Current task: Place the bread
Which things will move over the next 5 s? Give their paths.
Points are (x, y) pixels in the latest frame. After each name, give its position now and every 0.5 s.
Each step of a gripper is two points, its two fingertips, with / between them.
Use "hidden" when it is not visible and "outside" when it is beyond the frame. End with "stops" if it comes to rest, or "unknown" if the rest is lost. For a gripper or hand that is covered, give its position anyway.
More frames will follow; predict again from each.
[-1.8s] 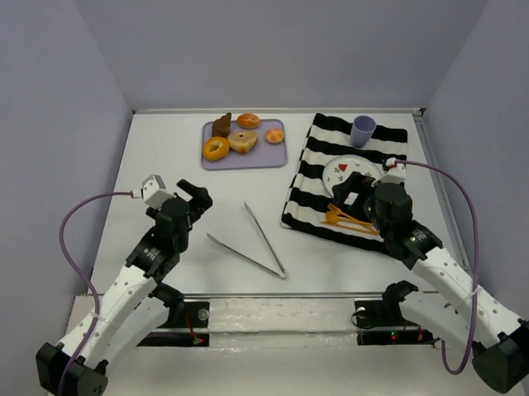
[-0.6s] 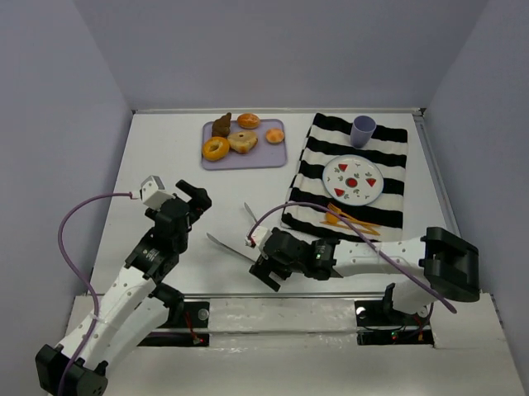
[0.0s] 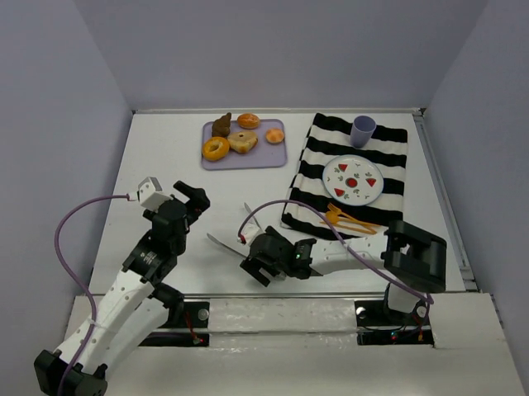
metal tongs: (253, 245) (253, 242) (259, 221) (273, 166) (264, 161) (257, 157) (256, 156) (277, 148) (312, 154) (292, 159) (275, 160)
pale bagel bread: (242, 142) (242, 142) (242, 142) (242, 142) (242, 142) (242, 142) (242, 140) (250, 143) (253, 148) stops
robot's right gripper: (259, 271)/(275, 248) (245, 257)/(263, 238) (256, 234)/(265, 228) (267, 169)/(278, 166) (259, 164)/(273, 166) (251, 161)/(265, 168) (249, 160)/(257, 165) (266, 147)/(272, 151) (312, 159)/(318, 161) (282, 169)/(291, 175) (273, 162)/(280, 172)

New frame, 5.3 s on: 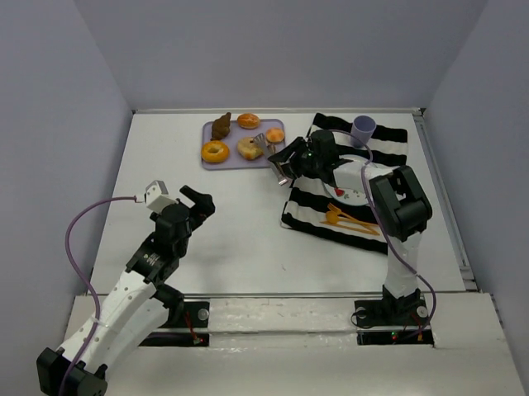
metal tongs: (271, 158) (269, 158) (285, 156) (329, 169) (359, 190) (369, 192) (386, 188) (348, 189) (282, 211) (272, 220) (264, 224)
pale bagel bread: (251, 148) (250, 145) (266, 138) (315, 144) (352, 170) (354, 178) (357, 180) stops
robot's right gripper: (268, 159)/(273, 169) (266, 162)/(267, 164) (275, 148)/(276, 150) (335, 176)/(336, 178) (351, 198)/(352, 200) (359, 194)/(364, 205) (380, 189)/(388, 201) (331, 188)/(341, 189) (275, 215)/(288, 213) (264, 228)/(281, 226) (258, 215)/(285, 215)

